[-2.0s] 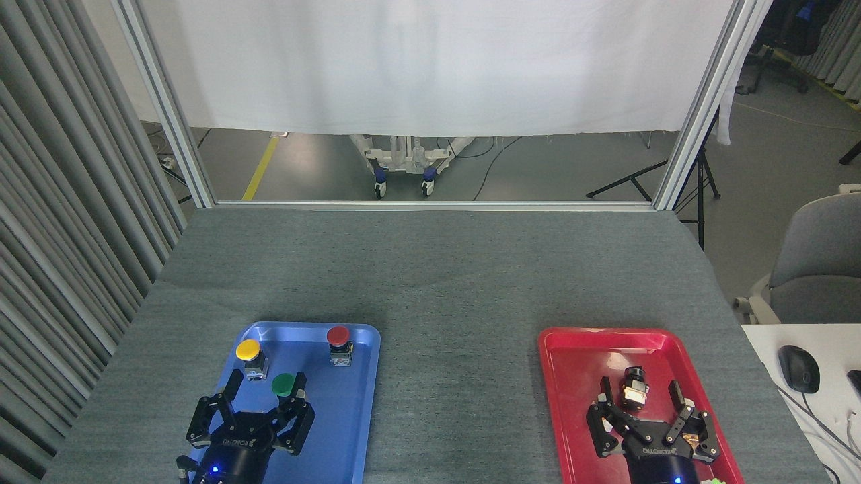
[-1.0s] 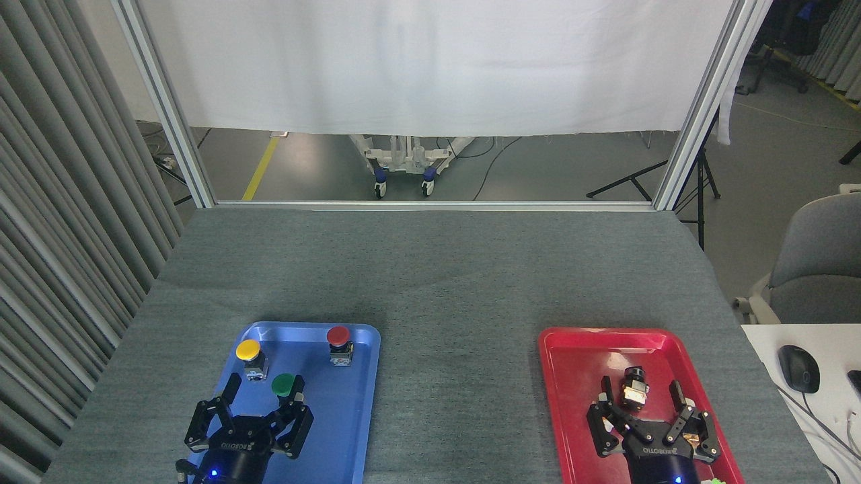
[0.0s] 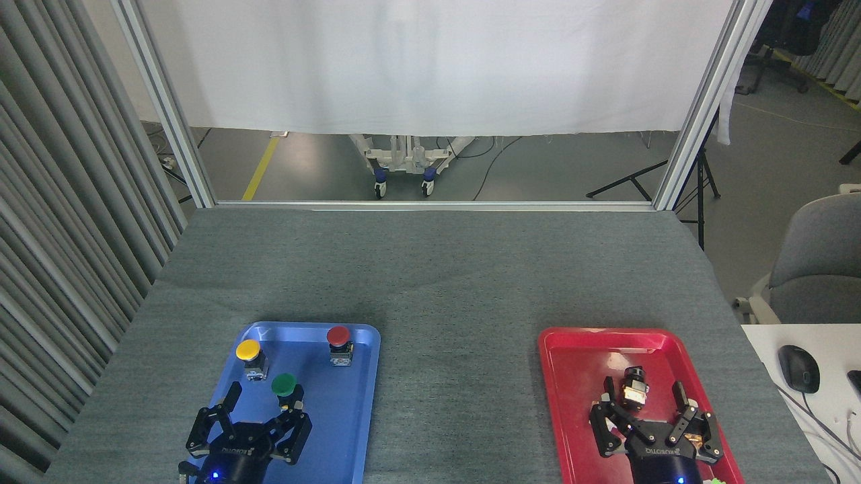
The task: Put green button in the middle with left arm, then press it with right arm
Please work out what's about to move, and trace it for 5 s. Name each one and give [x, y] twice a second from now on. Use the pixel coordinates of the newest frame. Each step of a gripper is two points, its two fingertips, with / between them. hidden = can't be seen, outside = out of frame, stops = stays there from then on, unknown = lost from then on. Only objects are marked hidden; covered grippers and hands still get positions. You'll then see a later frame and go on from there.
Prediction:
green push button: [287, 394] [287, 394] [287, 394] [287, 394] [287, 394] [287, 394] [289, 394] [316, 388] [411, 359] [469, 401] [471, 411]
robot's left gripper: [238, 381]/[294, 382] [238, 384]/[294, 385] [238, 386]/[294, 387] [240, 391]/[295, 392] [241, 401]/[294, 401] [254, 392]/[304, 393] [281, 386]/[310, 386] [310, 382]/[310, 382] [435, 351]/[435, 351] [472, 394]/[472, 394] [453, 391]/[493, 425]

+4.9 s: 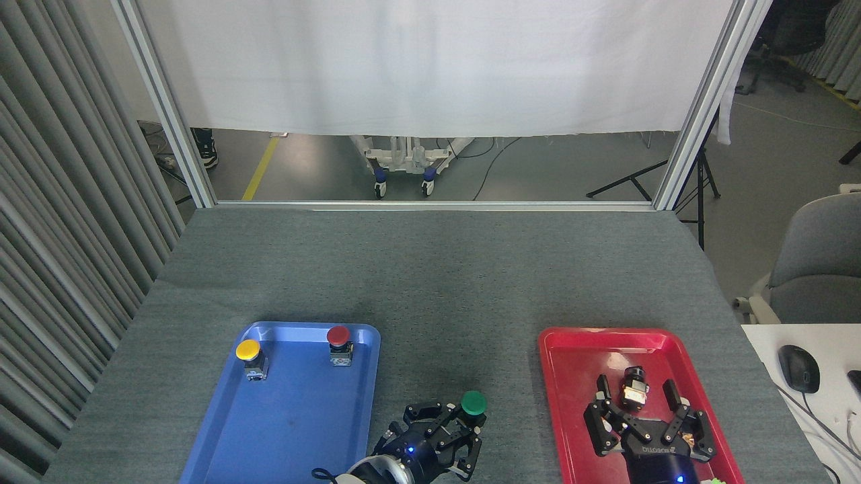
robot's left gripper: [455, 392]/[490, 423] [459, 382]/[502, 417] [282, 373]/[340, 379] [226, 390]/[287, 389] stops
robot's right gripper: [665, 382]/[604, 378] [665, 382]/[603, 378] [663, 383]/[601, 379] [661, 383]/[600, 379] [661, 383]/[600, 379] [608, 372]/[605, 372] [531, 379]/[531, 379] [499, 383]/[499, 383] [474, 391]/[474, 391] [474, 399]/[474, 399] [553, 363]/[497, 371]

